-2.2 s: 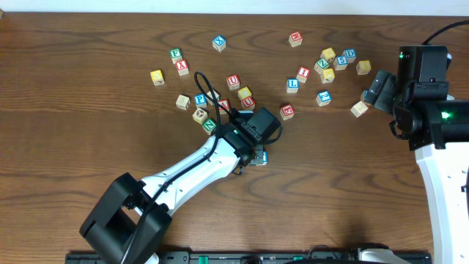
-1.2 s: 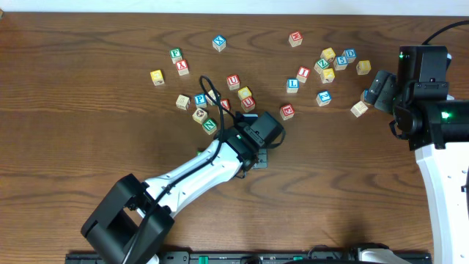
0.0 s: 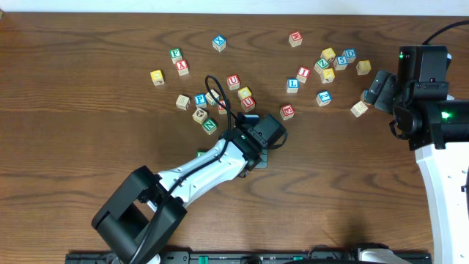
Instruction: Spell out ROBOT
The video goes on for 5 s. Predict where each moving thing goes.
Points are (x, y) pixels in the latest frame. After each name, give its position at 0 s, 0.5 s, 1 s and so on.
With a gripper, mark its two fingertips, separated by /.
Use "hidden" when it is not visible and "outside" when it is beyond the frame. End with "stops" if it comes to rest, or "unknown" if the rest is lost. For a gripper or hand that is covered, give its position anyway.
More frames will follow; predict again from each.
robot's left gripper: (243, 154)/(251, 155) (241, 156)/(249, 157) (239, 157)/(247, 157) (237, 159)/(245, 159) stops

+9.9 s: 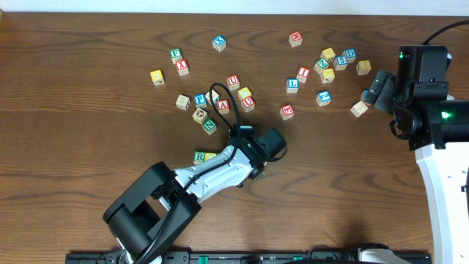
robot's left gripper: (230, 164)/(244, 164) (230, 164)/(244, 164) (230, 164)/(244, 164) (231, 163)/(245, 163) (233, 158)/(247, 159) (245, 150)/(260, 151) (256, 150)/(271, 152) (262, 149)/(276, 151) (264, 144)/(275, 146) (264, 146)/(273, 148) (261, 150)/(270, 152)

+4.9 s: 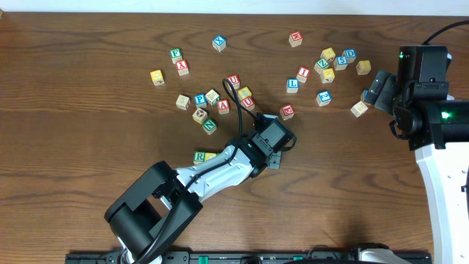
robot's left gripper: (262, 149)/(271, 151) (266, 148)/(274, 151) (274, 159)/(282, 162) (279, 164)/(286, 168) (266, 174)/(272, 177) (266, 163)/(271, 166) (264, 158)/(270, 161) (277, 157)/(278, 158) (259, 140)/(260, 141) (245, 139)/(246, 139) (246, 144)/(247, 144)

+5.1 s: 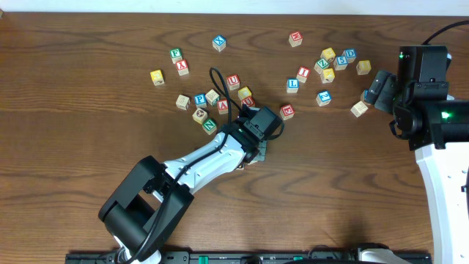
robot's left gripper: (247, 145)/(248, 145) (248, 148)/(250, 148) (250, 149)/(251, 149) (250, 149)/(251, 150) (254, 147)/(255, 147) (265, 146)/(266, 147) (262, 155)/(263, 155) (260, 154)/(261, 154) (263, 158)/(264, 159) (262, 161)/(263, 161) (259, 163)/(260, 164)

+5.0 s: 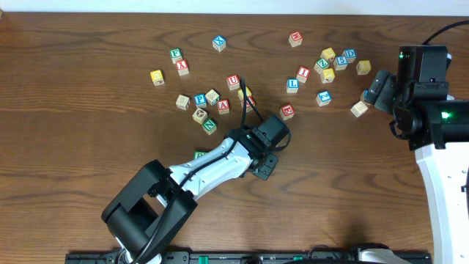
robot's left gripper: (259, 163)/(260, 164) (258, 165)/(259, 166) (256, 165)/(256, 166) (254, 163)/(255, 164) (252, 158)/(253, 159) (263, 146)/(264, 147) (226, 122)/(227, 123) (175, 131)/(176, 131) (179, 159)/(181, 159) (186, 157)/(188, 157) (193, 156)/(194, 156)

